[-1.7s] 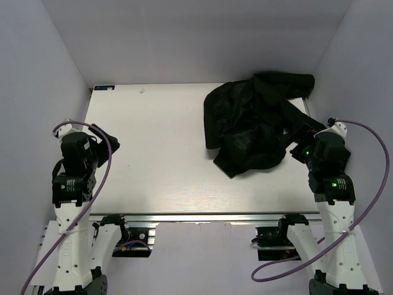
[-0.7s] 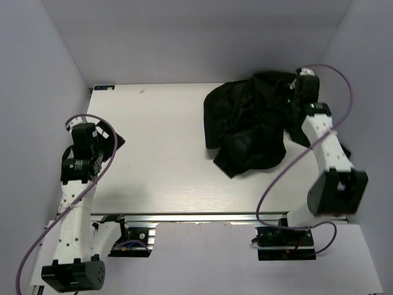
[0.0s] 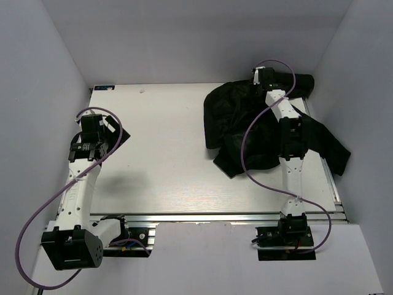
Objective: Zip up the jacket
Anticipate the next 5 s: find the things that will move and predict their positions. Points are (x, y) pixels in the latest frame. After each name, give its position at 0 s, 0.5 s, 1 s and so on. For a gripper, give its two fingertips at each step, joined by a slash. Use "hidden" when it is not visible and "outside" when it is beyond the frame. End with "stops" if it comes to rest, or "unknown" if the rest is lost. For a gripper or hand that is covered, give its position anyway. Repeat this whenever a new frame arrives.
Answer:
black hooded jacket: (261, 123) (231, 134) (205, 146) (194, 156) (196, 158) (200, 164) (201, 164) (201, 165) (200, 154) (192, 152) (183, 164)
robot's left gripper: (111, 150)/(127, 135) (109, 149)/(126, 134) (112, 153)/(129, 139) (126, 164)/(141, 150) (130, 132)/(147, 121) (185, 118)/(203, 122) (211, 111)/(223, 123) (210, 138)/(212, 139) (175, 110)/(175, 110) (124, 114)/(124, 114) (113, 135)/(132, 124)
robot's right gripper: (254, 100)/(259, 99) (231, 73)/(231, 73) (227, 139)/(240, 133) (237, 139)/(257, 136) (235, 125)/(257, 123) (224, 187)/(238, 180) (242, 172)/(262, 172) (261, 177)/(264, 177) (241, 100)/(241, 100) (210, 82)/(210, 82) (202, 138)/(216, 126)

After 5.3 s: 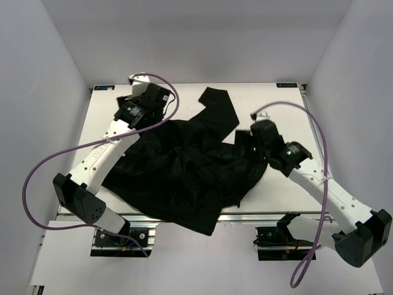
black hooded jacket: (184, 165) (183, 164) (186, 158) (190, 155) (190, 155) (188, 155) (184, 154) (182, 154) (177, 150) (186, 125) (221, 87)
robot's left gripper: (127, 117)/(150, 111) (168, 110)/(190, 116) (185, 102)/(203, 114) (192, 118)/(206, 130) (194, 128)/(194, 128) (184, 95)/(184, 95) (182, 96)/(182, 96) (178, 91)/(178, 91) (179, 86)/(179, 86) (171, 53)/(171, 53) (149, 22)/(149, 22)
robot's right gripper: (233, 154)/(253, 153) (235, 188)/(246, 190) (249, 133)/(249, 133) (247, 120)/(266, 119) (244, 144)/(260, 144) (242, 140)/(242, 140) (216, 147)/(224, 144) (232, 142)/(249, 139) (214, 132)/(214, 131) (253, 69)/(253, 69) (305, 19)/(305, 19)

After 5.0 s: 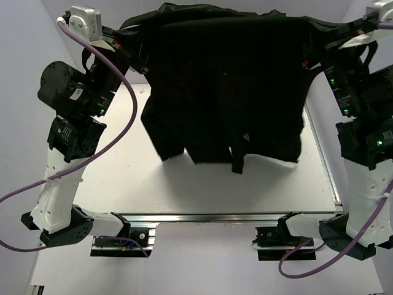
black hooded jacket: (224, 83) (219, 112) (205, 150) (206, 151) (206, 151) (204, 150) (200, 150) (197, 151) (198, 151) (199, 151) (200, 154)
robot's left gripper: (150, 23)/(150, 23) (154, 16)/(154, 16) (157, 92)/(174, 88) (144, 108)/(164, 101) (138, 162)/(155, 151) (126, 176)/(143, 162) (124, 183)/(139, 168) (125, 190)/(140, 174) (132, 179)/(136, 174) (142, 156)/(142, 156) (209, 216)/(209, 216)
robot's right gripper: (306, 19)/(306, 19) (288, 8)/(288, 8) (229, 88)/(244, 87) (258, 130)/(277, 136) (270, 174)/(286, 184) (275, 170)/(275, 170) (231, 166)/(231, 166) (204, 190)/(221, 180) (219, 175)/(237, 169) (228, 176)/(247, 173) (243, 169)/(262, 172)

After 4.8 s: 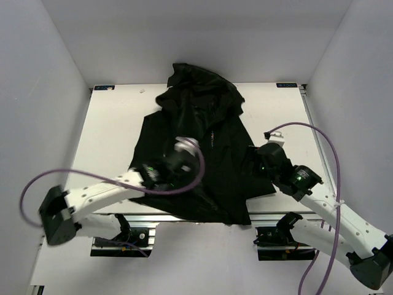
black hooded jacket: (200, 152) (200, 156) (199, 157) (195, 135) stops
robot's left gripper: (194, 179)/(194, 179) (194, 206)/(214, 218) (172, 152)/(192, 149) (171, 130)/(188, 125) (165, 128)/(182, 122) (157, 143)/(174, 136) (154, 147)/(172, 140) (158, 165)/(175, 157) (157, 166)/(174, 158) (165, 166)/(181, 161) (202, 176)/(214, 176)
robot's right gripper: (241, 166)/(261, 168) (235, 173)/(253, 172) (231, 180)/(238, 179) (222, 142)/(227, 141) (222, 148)/(239, 145) (222, 168)/(237, 165) (205, 191)/(219, 185) (204, 193)/(219, 184) (212, 193)/(215, 191) (213, 189)/(213, 189) (213, 184)/(213, 184)

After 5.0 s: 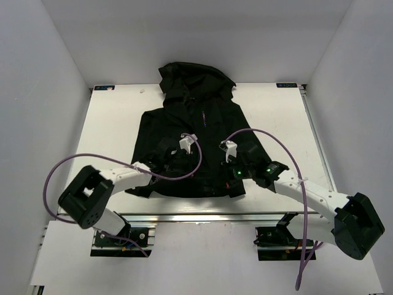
robot's left gripper: (203, 176)/(214, 176) (208, 178)/(215, 177) (214, 177)/(217, 177) (218, 175)/(218, 175) (212, 174)/(212, 174) stops
robot's right gripper: (214, 184)/(214, 184) (214, 182)/(214, 182) (214, 182)/(214, 182) (215, 180)/(215, 180) (218, 180)/(219, 180) (211, 189)/(221, 185) (207, 188)/(220, 184) stops

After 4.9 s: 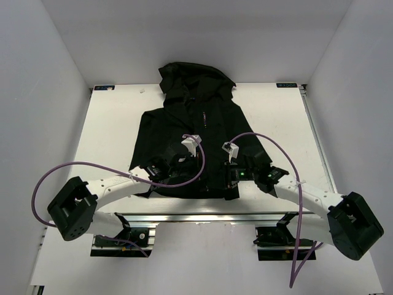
robot's left gripper: (209, 175)/(209, 175) (206, 176)/(210, 176) (203, 179)/(211, 181) (210, 185)/(215, 187) (214, 186)/(214, 186) (211, 186)/(212, 186) (212, 186)/(212, 186) (211, 184)/(213, 185) (196, 173)/(210, 177) (208, 171)/(213, 172) (213, 170)/(213, 170)

